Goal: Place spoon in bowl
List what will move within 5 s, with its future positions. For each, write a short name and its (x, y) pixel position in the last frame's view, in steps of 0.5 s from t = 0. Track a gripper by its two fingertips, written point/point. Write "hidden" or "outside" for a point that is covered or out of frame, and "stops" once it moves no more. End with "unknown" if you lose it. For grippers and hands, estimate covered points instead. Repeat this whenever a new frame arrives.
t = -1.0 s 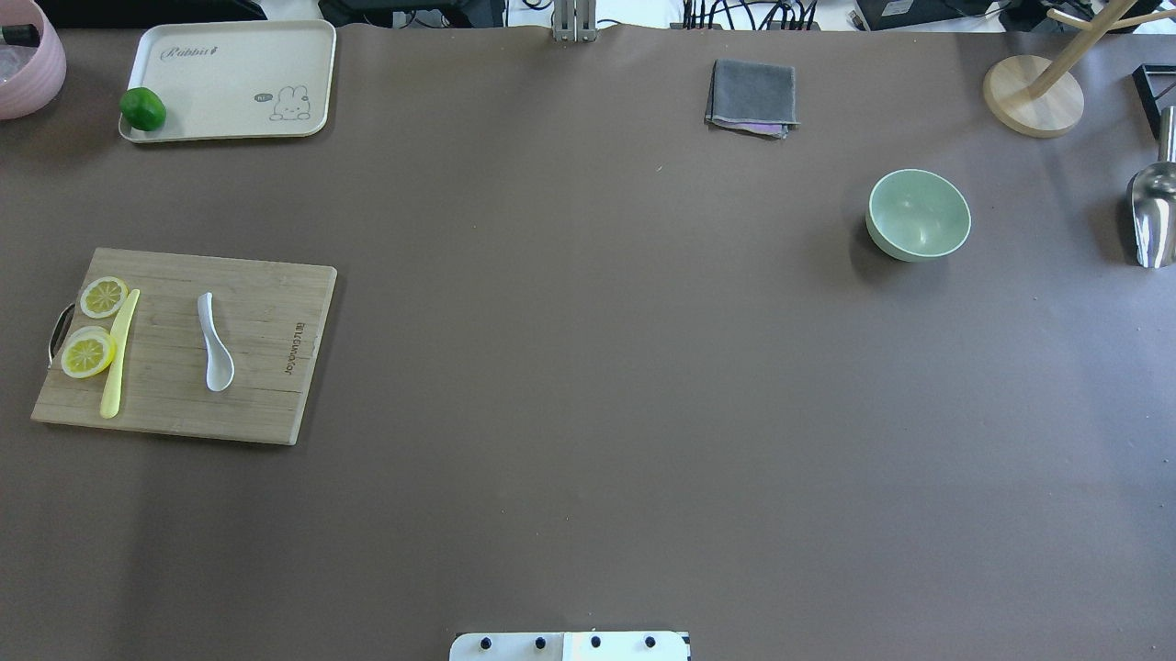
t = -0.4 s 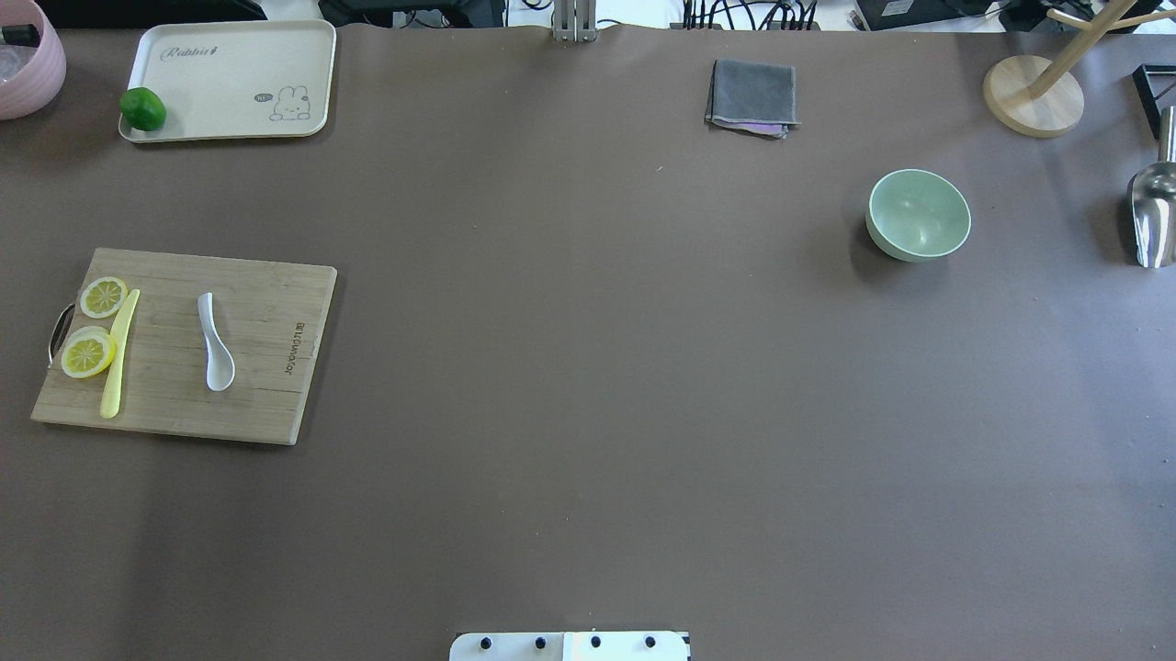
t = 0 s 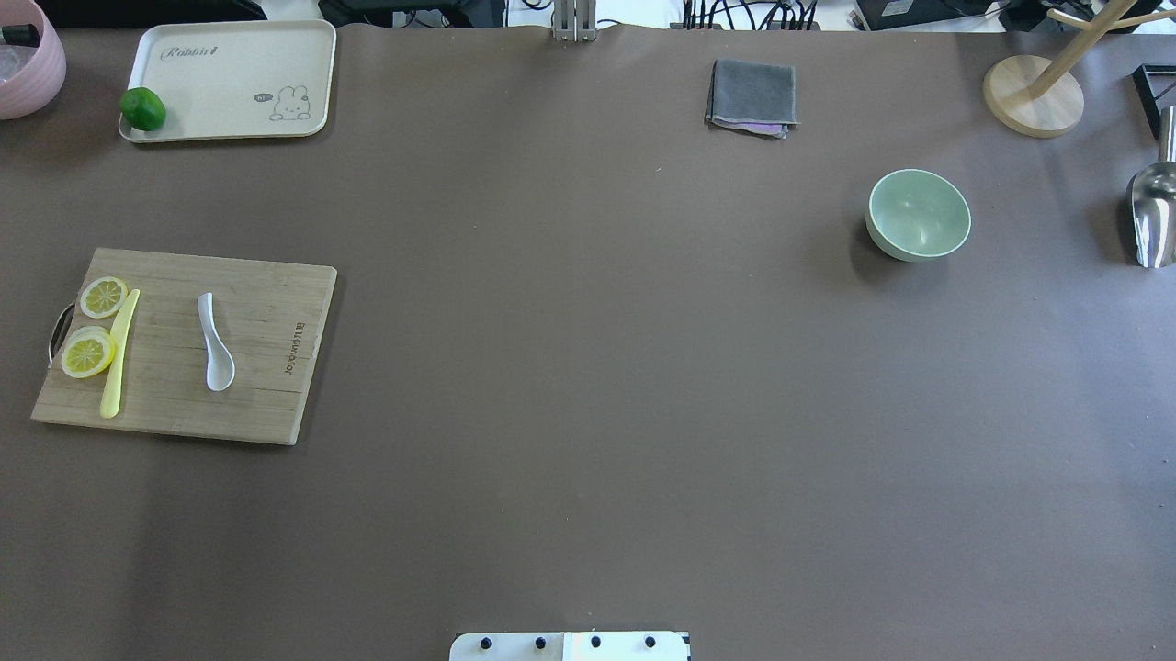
pale green bowl: (917, 215) (917, 215) (917, 215) (917, 215) (917, 215) (912, 214) (872, 209) (800, 229) (695, 278) (591, 326) (555, 349)
robot's left gripper: outside outside outside outside outside outside outside outside (39, 283)/(94, 264) (117, 319)/(166, 302) (164, 339)/(210, 323)
robot's right gripper: outside outside outside (1104, 214)/(1169, 220) (966, 208)/(1024, 215) (936, 225)/(990, 231) (942, 229)/(951, 230) (799, 223)/(802, 224) (657, 301)/(660, 302) (610, 359)/(612, 360) (597, 365)/(608, 369)

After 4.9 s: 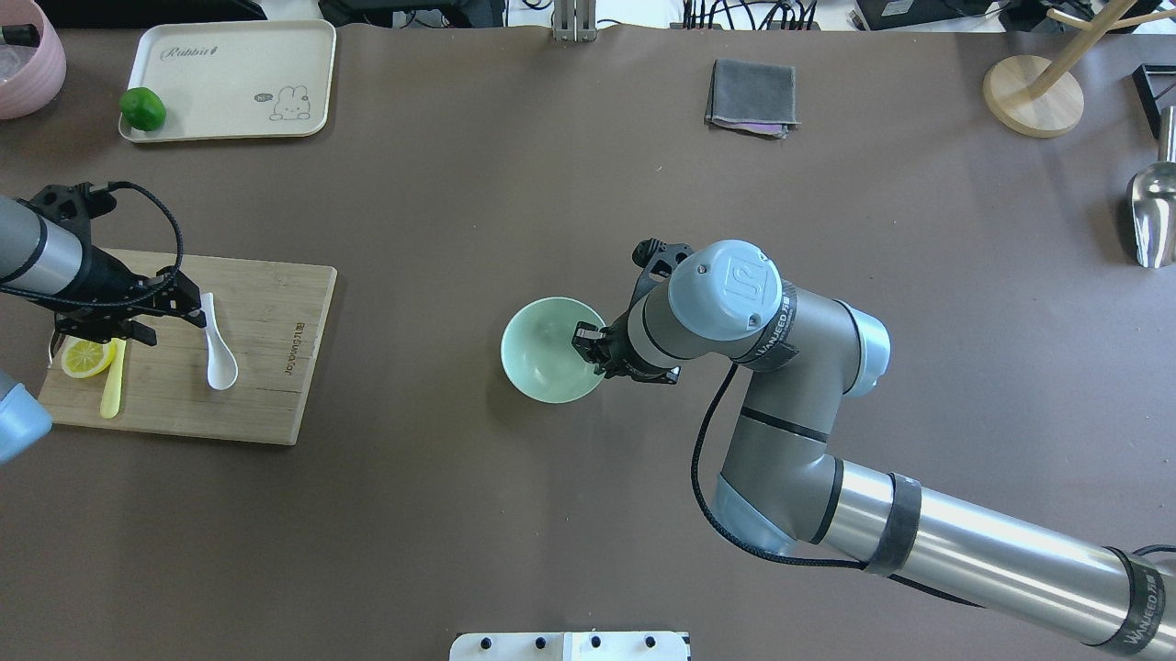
white ceramic spoon: (217, 345) (218, 345) (223, 344) (286, 343) (473, 345) (538, 346) (546, 336) stops
robot's left gripper: (156, 337)/(202, 321) (186, 336)/(229, 322) (211, 328)/(224, 323) (284, 305)/(295, 300) (476, 320)/(487, 316) (532, 325)/(544, 321) (461, 299)/(528, 281) (176, 239)/(251, 253) outside outside outside
robot's right gripper: (600, 369)/(604, 370) (593, 345)/(649, 367) (604, 335)/(672, 361) (680, 299)/(749, 324) (798, 277)/(867, 294) (838, 288)/(908, 305) (878, 292)/(949, 307) (1040, 294)/(1112, 297) outside outside outside

